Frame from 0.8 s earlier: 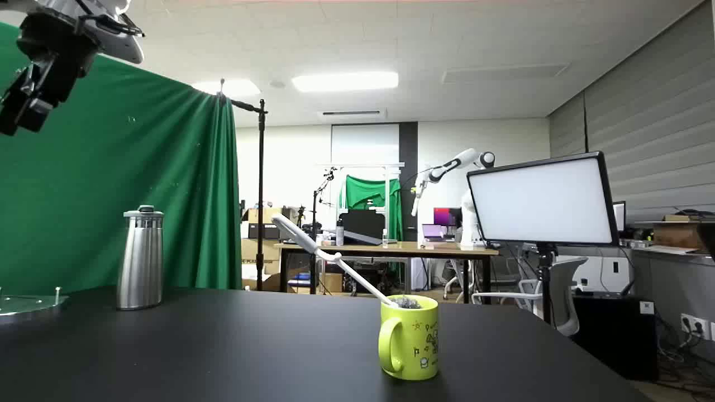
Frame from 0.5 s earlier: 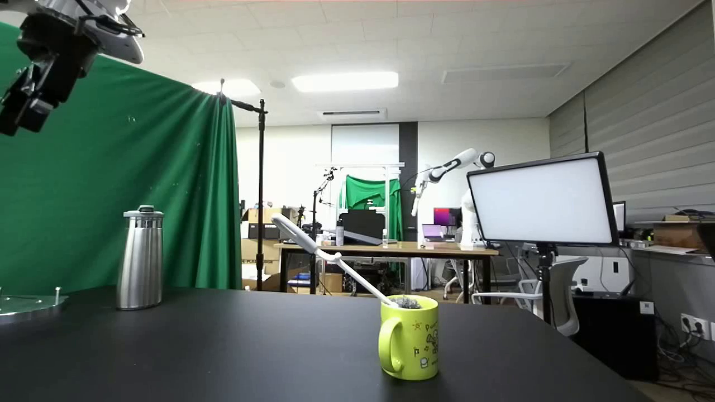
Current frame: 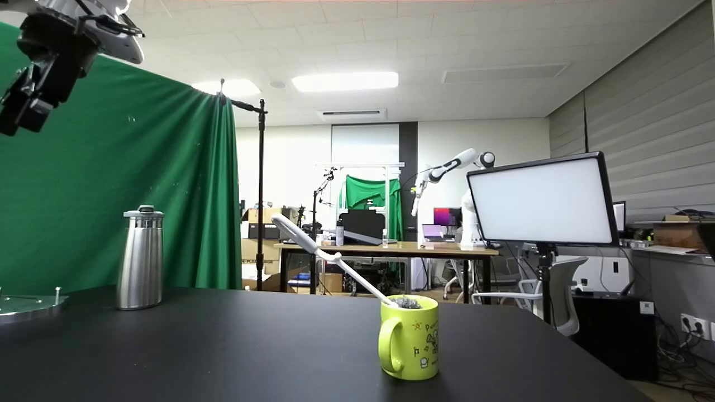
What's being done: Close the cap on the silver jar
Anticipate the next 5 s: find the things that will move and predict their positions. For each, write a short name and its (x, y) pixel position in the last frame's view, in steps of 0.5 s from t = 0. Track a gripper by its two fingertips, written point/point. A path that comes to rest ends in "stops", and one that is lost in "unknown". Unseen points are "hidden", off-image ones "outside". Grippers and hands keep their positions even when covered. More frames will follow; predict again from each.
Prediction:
robot gripper: (5, 133)/(29, 128) (65, 148)/(91, 142) (101, 160)/(119, 156) (135, 173)/(144, 171) (165, 184)/(167, 183) (165, 185)/(167, 184) (159, 189)/(161, 189) (155, 195)/(156, 195) (154, 201)/(154, 201) (153, 206)/(153, 206) (153, 209)/(153, 209)

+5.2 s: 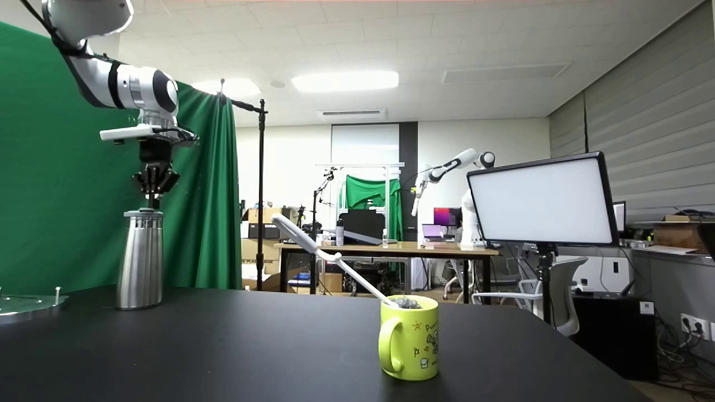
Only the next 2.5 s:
robot gripper: (153, 209)/(153, 209) (155, 209)/(155, 209) (155, 210)/(155, 210) (156, 197)/(156, 197) (157, 184)/(157, 184) (158, 172)/(158, 172)

